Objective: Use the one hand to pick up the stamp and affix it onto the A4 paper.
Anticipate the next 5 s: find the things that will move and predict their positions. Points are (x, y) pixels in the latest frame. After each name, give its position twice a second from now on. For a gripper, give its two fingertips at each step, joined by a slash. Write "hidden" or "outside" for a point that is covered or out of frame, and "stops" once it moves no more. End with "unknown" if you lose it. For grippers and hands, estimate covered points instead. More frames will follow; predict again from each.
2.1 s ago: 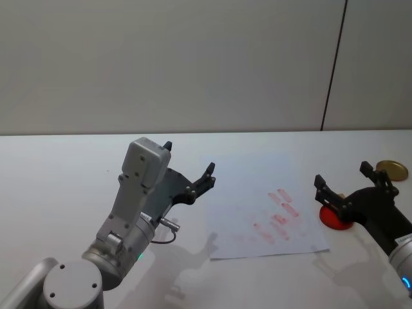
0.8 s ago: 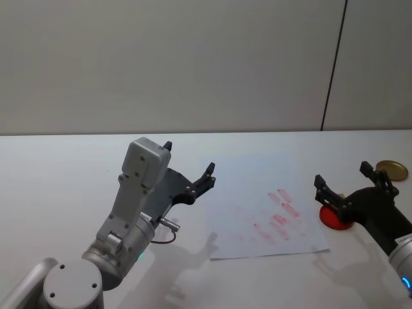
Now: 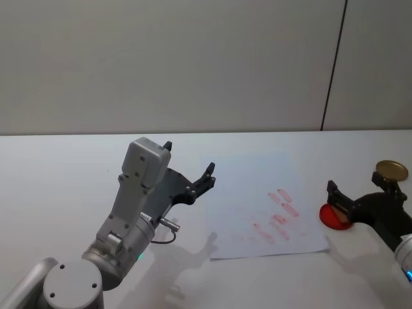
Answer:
wooden stamp: (342, 208) (342, 208) (342, 208) (342, 208) (342, 208) (343, 209) (344, 210) (344, 211) (339, 201) (323, 174) (295, 183)
robot's right gripper: (329, 187)/(371, 178) (335, 196)/(377, 190) (338, 193)/(379, 187) (333, 196)/(372, 191) (326, 202)/(354, 198) (335, 203)/(345, 201) (339, 208)/(348, 207) (338, 212)/(346, 210) (334, 196)/(342, 194) (316, 166)/(324, 163) (283, 180)/(291, 177)

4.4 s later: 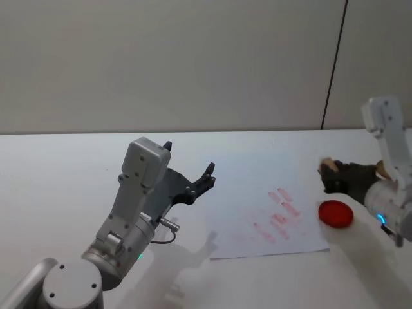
wooden stamp: (329, 173) (301, 182) (273, 191) (259, 197) (256, 198) (255, 198) (253, 191) (265, 177) (281, 163) (297, 162) (314, 181)
white paper with red marks: (257, 203) (257, 203) (257, 203) (257, 203) (254, 204) (253, 203) (251, 196) stops
robot's right gripper: (321, 168)/(330, 166) (290, 175)/(299, 172) (263, 190)/(271, 186) (252, 195)/(259, 191) (249, 199)/(257, 195) (249, 200)/(256, 197) (246, 191)/(253, 187) (243, 155)/(250, 152) (264, 142)/(272, 139) (300, 162)/(309, 159) (310, 179)/(319, 177)

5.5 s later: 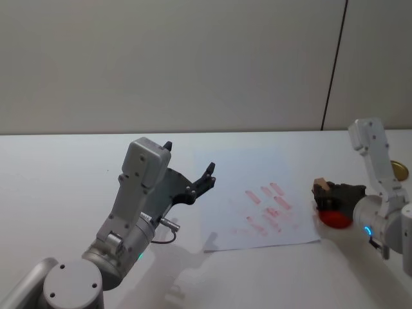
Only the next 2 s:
wooden stamp: (321, 192) (328, 199) (335, 203) (336, 207) (336, 209)
robot's right gripper: (315, 189)/(324, 187) (321, 196)/(330, 194) (328, 200)/(337, 198) (320, 196)/(347, 190) (317, 176)/(357, 165)

